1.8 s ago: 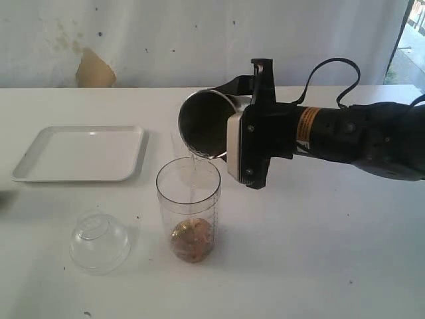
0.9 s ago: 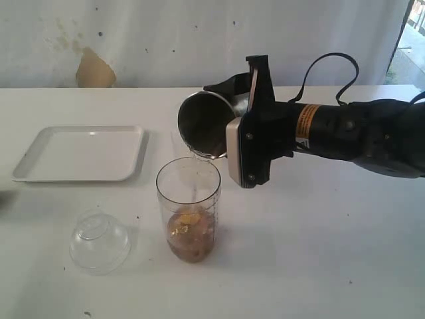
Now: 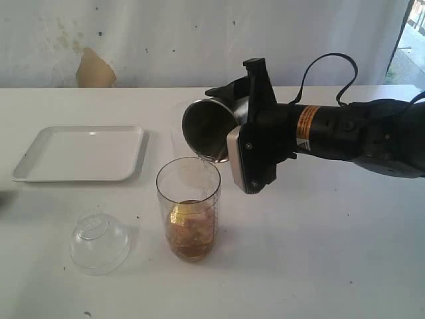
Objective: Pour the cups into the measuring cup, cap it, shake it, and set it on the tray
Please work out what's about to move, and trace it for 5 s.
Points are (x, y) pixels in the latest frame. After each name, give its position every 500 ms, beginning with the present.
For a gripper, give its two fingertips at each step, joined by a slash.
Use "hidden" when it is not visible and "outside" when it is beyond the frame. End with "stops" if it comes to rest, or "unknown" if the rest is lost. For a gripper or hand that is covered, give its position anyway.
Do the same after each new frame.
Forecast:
steel cup: (220, 126) (221, 119) (237, 100) (274, 124) (272, 144) stops
robot's right gripper: (216, 141)/(209, 94) (215, 142)/(211, 94) (215, 107)/(249, 80) (250, 123)/(284, 114) (246, 149)/(277, 136) (246, 148)/(277, 136) (242, 156)/(283, 137) (244, 132)/(288, 112) (246, 94)/(295, 72) (260, 25)/outside outside

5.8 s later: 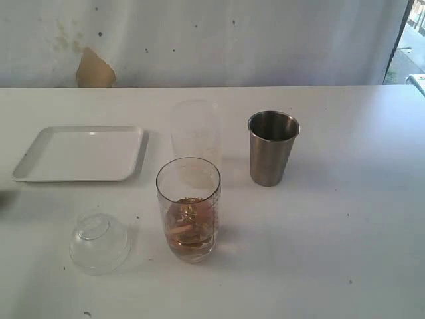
robot's left gripper: outside outside outside outside outside outside outside outside outside (17, 186)/(17, 186) (67, 199)/(99, 214)

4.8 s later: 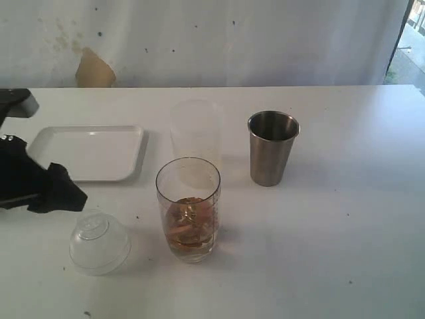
clear domed lid: (100, 243) (100, 243) (100, 243) (100, 243) (98, 243) (92, 243) (86, 243) (90, 154) (124, 146) (162, 149) (188, 157)
robot's left gripper: (44, 191)/(80, 199) (83, 210)/(114, 229) (80, 207)/(111, 225) (80, 214)/(108, 230) (84, 215)/(112, 231) (83, 219)/(108, 234) (73, 217)/(96, 234) (73, 128)/(98, 144) (117, 114)/(144, 128) (144, 119)/(169, 137) (168, 129)/(193, 146)

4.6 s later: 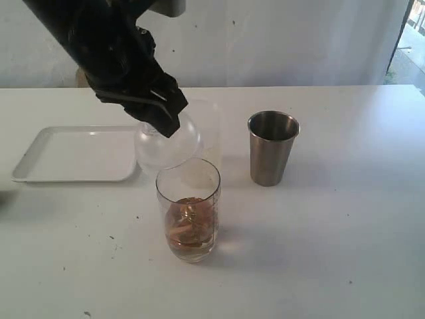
clear domed lid: (167, 141) (189, 159) (188, 158) (188, 165) (189, 140) (190, 122) (142, 127) (90, 114) (116, 140) (148, 150) (186, 161)
robot's left gripper: (148, 113)/(173, 131) (170, 130)/(195, 147) (167, 129)/(192, 146) (168, 137)/(193, 154) (168, 132)/(192, 151) (168, 92)/(196, 108) (129, 92)/(155, 114) (44, 53)/(67, 85) (61, 120)/(90, 137) (128, 119)/(156, 136) (168, 129)/(194, 149)

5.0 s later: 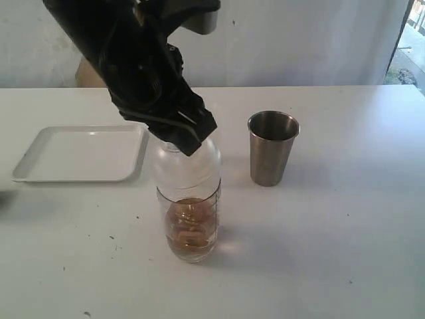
clear domed lid: (186, 161) (187, 175) (187, 175) (187, 175) (187, 175) (188, 175) stops
robot's left gripper: (168, 129)/(194, 149) (171, 140)/(197, 161) (172, 140)/(197, 161) (169, 137)/(200, 165) (168, 115)/(191, 135) (192, 128)/(192, 128) (196, 143)/(196, 143) (192, 153)/(192, 153) (193, 156)/(193, 156) (193, 159)/(193, 159) (195, 164)/(195, 164)

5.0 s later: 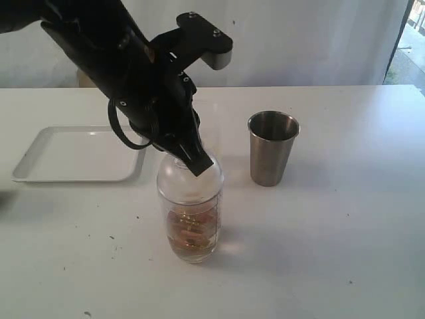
robot's left gripper: (195, 164)/(195, 164) (193, 163)/(194, 164) (182, 154)/(186, 161) (189, 140)/(194, 147) (183, 128)/(188, 136) (164, 75)/(194, 118) (135, 81)/(179, 139) outside/(257, 43) (112, 40)/(185, 91) (110, 171)/(165, 227) (136, 204)/(186, 252)

